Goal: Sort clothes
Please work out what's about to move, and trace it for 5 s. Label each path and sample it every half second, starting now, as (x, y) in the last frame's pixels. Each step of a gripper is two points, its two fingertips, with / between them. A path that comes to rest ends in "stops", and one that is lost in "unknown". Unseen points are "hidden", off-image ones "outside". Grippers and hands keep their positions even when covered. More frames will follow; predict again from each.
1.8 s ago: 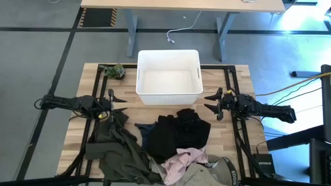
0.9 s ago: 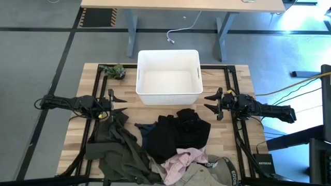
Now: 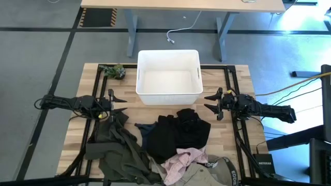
large black garment: (176, 136) (176, 136) (176, 136) (176, 136) (176, 136) (176, 136) (176, 136) (176, 136) (179, 134) (181, 128) (180, 106)
navy blue garment: (153, 134) (153, 134) (153, 134) (153, 134) (153, 134) (153, 134) (153, 134) (153, 134) (156, 132) (158, 130) (159, 130)
robot's left gripper: (127, 102)/(128, 108) (127, 102)/(128, 108) (127, 101)/(127, 107) (118, 90)/(119, 96) (126, 92)/(126, 99) (157, 113)/(156, 120) (161, 128)/(159, 134) (159, 137)/(157, 143) (165, 134)/(164, 138) (174, 122)/(174, 122) (180, 81)/(180, 81)
robot's right gripper: (204, 105)/(204, 98) (204, 105)/(204, 98) (204, 105)/(204, 98) (205, 104)/(205, 98) (217, 96)/(216, 89) (232, 93)/(229, 85) (216, 95)/(212, 85) (195, 96)/(191, 86) (214, 121)/(207, 110) (221, 126)/(216, 114) (229, 134)/(224, 121)

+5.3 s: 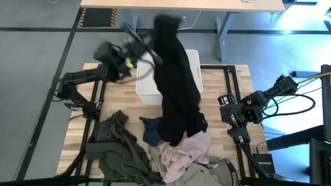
large black garment: (176, 84) (163, 77) (162, 89) (161, 100) (161, 100) (161, 100) (161, 100) (167, 98) (170, 96) (170, 88) (170, 88)
robot's left gripper: (161, 26)/(161, 26) (165, 25)/(166, 26) (159, 47)/(162, 50) (144, 78)/(146, 84) (139, 102)/(141, 107) (144, 111)/(147, 115) (148, 105)/(151, 109) (160, 108)/(160, 108) (171, 105)/(171, 105) (170, 70)/(170, 70) (158, 69)/(161, 72)

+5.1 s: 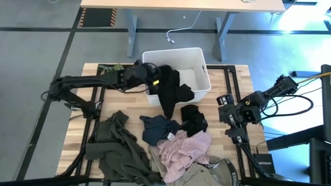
large black garment: (170, 88) (170, 89) (171, 89) (172, 89) (172, 89) (172, 89) (173, 88) (176, 88) (175, 86) (171, 81) (170, 82)
robot's left gripper: (157, 71)/(159, 74) (169, 97)/(170, 102) (178, 88)/(180, 92) (174, 94)/(175, 97) (159, 112)/(161, 117) (162, 108)/(164, 112) (169, 107)/(171, 111) (175, 105)/(175, 105) (160, 65)/(160, 65) (161, 74)/(163, 79) (155, 79)/(156, 85)
robot's right gripper: (226, 134)/(222, 121) (227, 134)/(222, 121) (226, 134)/(222, 121) (226, 134)/(221, 122) (226, 134)/(221, 122) (226, 134)/(221, 122) (226, 134)/(221, 122) (226, 134)/(221, 122) (226, 134)/(221, 122) (220, 130)/(217, 117) (184, 109)/(186, 98)

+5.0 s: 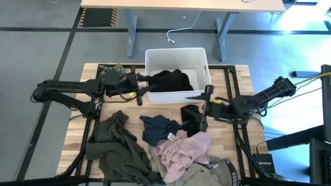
robot's left gripper: (155, 79)/(156, 85) (146, 85)/(147, 91) (158, 87)/(159, 93) (161, 90)/(161, 97) (161, 92)/(161, 99) (154, 95)/(154, 101) stops
robot's right gripper: (184, 109)/(186, 98) (185, 112)/(187, 103) (183, 113)/(185, 104) (166, 97)/(169, 88) (162, 90)/(163, 88) (183, 70)/(184, 69) (187, 68)/(192, 62) (186, 107)/(187, 98) (190, 122)/(191, 114) (189, 120)/(188, 113) (186, 114)/(186, 113)

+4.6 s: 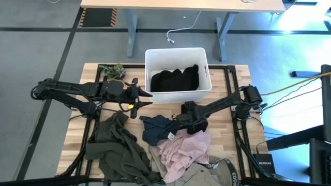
small black garment: (194, 119) (190, 118) (184, 99) (180, 76) (184, 64) (185, 77) stops
navy blue garment: (159, 130) (158, 129) (158, 129) (158, 129) (158, 129) (158, 129) (158, 129) (158, 129) (158, 125) (159, 122) (164, 98)
robot's right gripper: (189, 119)/(188, 113) (184, 112)/(184, 112) (180, 87)/(181, 86) (186, 45)/(187, 44) (186, 45)/(189, 42) (186, 74)/(190, 67) (170, 120)/(170, 111) (165, 133)/(164, 125) (165, 128)/(165, 125) (166, 120)/(166, 119) (173, 95)/(173, 94)

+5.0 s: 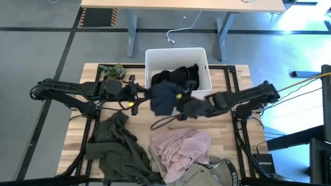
navy blue garment: (164, 98) (173, 73) (179, 72) (183, 78) (185, 80) (185, 80) (185, 80) (185, 80) (185, 80) (185, 80) hidden
pink towel: (182, 151) (182, 151) (182, 151) (182, 151) (182, 151) (181, 151) (180, 150) (176, 148) (174, 146) (176, 136) (177, 103)
robot's right gripper: (173, 95)/(173, 94) (184, 66)/(185, 64) (185, 74)/(188, 68) (182, 97)/(183, 89) (183, 138)/(181, 129) (194, 154)/(192, 146) (196, 147)/(196, 139) (189, 140)/(189, 137) (188, 137)/(188, 136) (183, 125)/(183, 125) (181, 90)/(181, 90)

